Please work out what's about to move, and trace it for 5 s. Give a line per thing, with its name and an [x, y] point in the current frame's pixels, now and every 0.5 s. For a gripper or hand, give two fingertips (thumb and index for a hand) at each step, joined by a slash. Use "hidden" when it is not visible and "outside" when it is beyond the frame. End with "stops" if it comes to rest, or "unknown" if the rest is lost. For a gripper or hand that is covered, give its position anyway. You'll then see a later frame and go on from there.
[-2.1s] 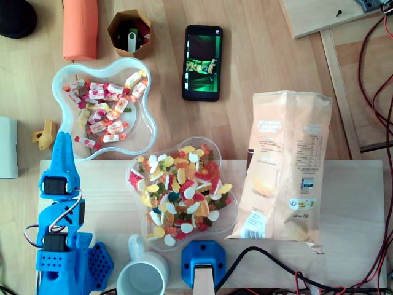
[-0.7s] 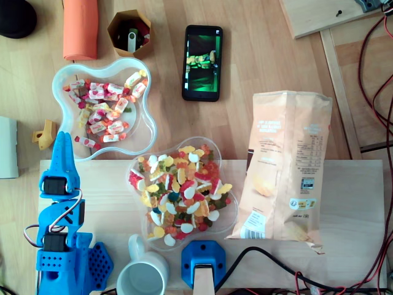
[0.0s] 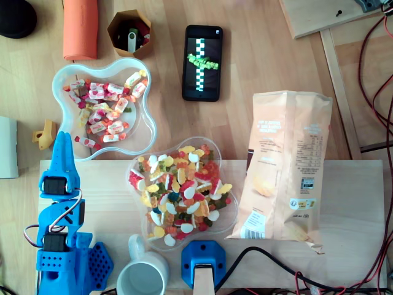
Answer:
light wooden board: [332, 10] [332, 10] [332, 10] [332, 10] [316, 5] stops
human hand: outside [190, 142]/[183, 154] [192, 151]/[184, 160] [195, 147]/[185, 157] outside outside outside outside outside outside outside
gripper: [69, 132]/[65, 131] [64, 132]/[60, 131] [19, 136]/[13, 136] [29, 140]/[24, 136] [44, 154]/[39, 146] [37, 153]/[31, 144] [36, 153]/[30, 145] [41, 145]/[35, 136] [83, 135]/[82, 124] [96, 139]/[100, 129] [83, 132]/[87, 121]

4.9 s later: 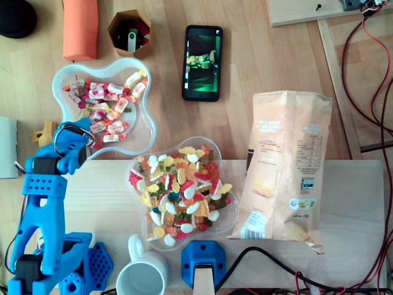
pink and white wrapped candy: [87, 142] [87, 142] [87, 142] [87, 142] [87, 142] [87, 142] [87, 142] [87, 142] [87, 142] [85, 135] [73, 118]
gripper: [86, 131]/[90, 121] [82, 136]/[87, 126] [84, 136]/[88, 126] [83, 143]/[88, 132] [84, 144]/[89, 134] [87, 147]/[92, 137] [87, 148]/[92, 139] [89, 146]/[94, 137] [90, 144]/[94, 138] [89, 141]/[91, 136] [75, 117]/[77, 111]

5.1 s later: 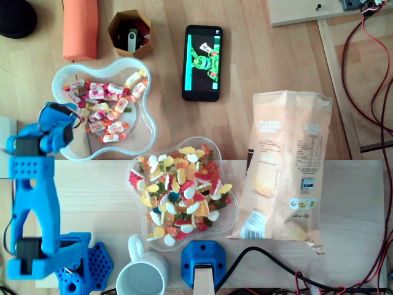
pink and white wrapped candy: [71, 114] [51, 158] [57, 185] [101, 197] [131, 253] [141, 267] [146, 277] [143, 282] [141, 285] stops
gripper: [72, 113]/[74, 108] [54, 156]/[56, 151] [60, 180]/[61, 177] [105, 195]/[107, 194] [134, 251]/[137, 252] [147, 265]/[152, 266] [145, 285]/[149, 288] [141, 289]/[145, 292] stops

